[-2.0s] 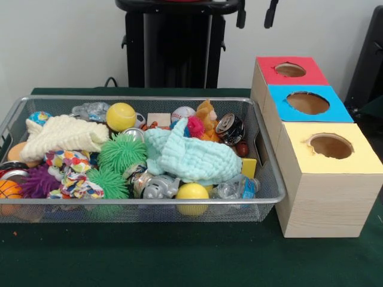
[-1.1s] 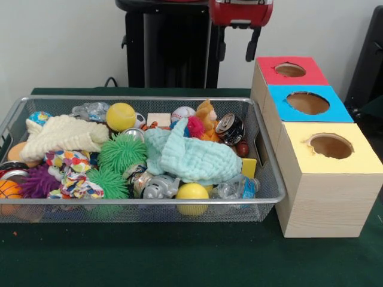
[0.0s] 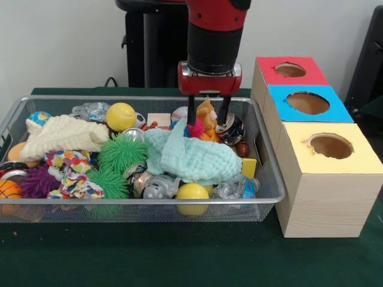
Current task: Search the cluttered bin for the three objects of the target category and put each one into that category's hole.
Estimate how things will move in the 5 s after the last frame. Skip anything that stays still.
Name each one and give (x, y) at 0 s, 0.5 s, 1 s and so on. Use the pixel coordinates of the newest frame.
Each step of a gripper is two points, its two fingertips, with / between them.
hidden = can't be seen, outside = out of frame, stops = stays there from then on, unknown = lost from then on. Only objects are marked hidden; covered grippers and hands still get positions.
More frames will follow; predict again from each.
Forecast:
gripper: (215, 125)/(193, 125) (221, 145)/(198, 146) (226, 158)/(202, 159) (230, 174)/(206, 175) (231, 183)/(207, 185) (243, 185)/(220, 187) (248, 187)/(227, 190) (249, 190)/(227, 192) stops

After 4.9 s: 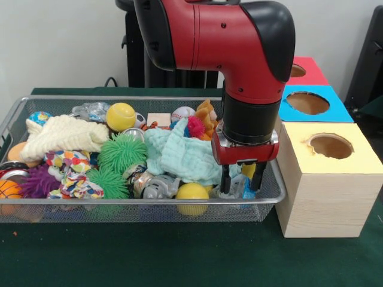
gripper: (249, 191)/(228, 194) (238, 193)/(238, 193) (238, 193)/(238, 193) (238, 185)/(238, 185) (239, 164)/(239, 164) (235, 157)/(235, 157) (227, 149)/(218, 149) (224, 143)/(199, 143) (222, 143)/(196, 142) (236, 148)/(210, 144) (229, 158)/(205, 152)

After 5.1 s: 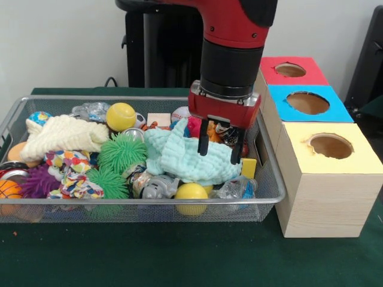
crushed plastic bottle with blue label: (235, 193) (235, 193) (235, 193) (239, 193) (245, 191) stops
yellow ball: (191, 199) (191, 199) (190, 199) (196, 200) (200, 200) (201, 200) (202, 200) (206, 200) stops
gripper: (228, 161)/(203, 155) (212, 180)/(188, 173) (205, 193)/(183, 186) (213, 193)/(191, 186) (240, 192)/(217, 185) (249, 192)/(226, 185) (243, 195)/(221, 188) (242, 199)/(220, 193) (249, 203)/(227, 197) (250, 203)/(228, 197) (248, 202)/(233, 198)

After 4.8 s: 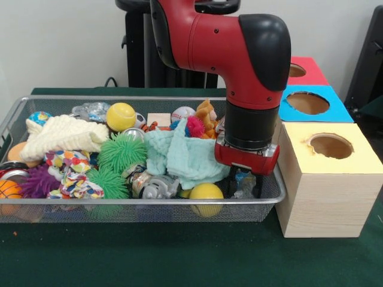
crushed plastic bottle with blue label: (245, 188) (245, 187) (248, 173) (254, 140) (258, 101) (270, 66) (291, 52) (312, 55) (319, 68) (310, 80) (309, 84)
gripper: (247, 202)/(233, 198) (248, 202)/(233, 198) (250, 190)/(235, 186) (259, 149)/(243, 146) (260, 109)/(244, 106) (268, 74)/(251, 71) (291, 63)/(273, 61) (316, 64)/(298, 62) (323, 80)/(306, 79) (311, 91)/(295, 89) (310, 95)/(294, 93)

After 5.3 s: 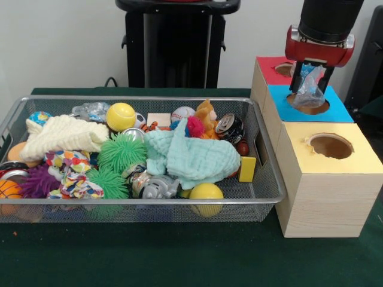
gripper: (311, 95)/(296, 93) (313, 92)/(298, 90) (312, 90)/(298, 88) (313, 91)/(298, 89) (313, 92)/(298, 89) (316, 92)/(297, 89) (318, 92)/(296, 88) (320, 91)/(298, 88) (327, 93)/(304, 90) (335, 96)/(310, 94) (330, 88)/(304, 84)

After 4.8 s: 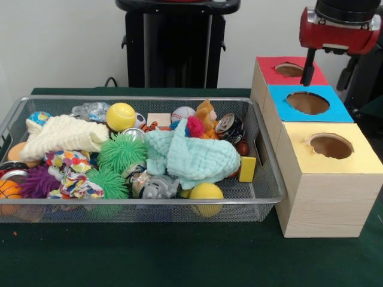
gripper: (334, 91)/(308, 88) (311, 78)/(283, 74) (260, 77)/(231, 71) (199, 83)/(169, 75) (147, 88)/(118, 80) (115, 90)/(84, 84) (105, 91)/(75, 89) (126, 101)/(97, 100) (140, 104)/(114, 106) (133, 107)/(106, 109) (114, 104)/(86, 106)

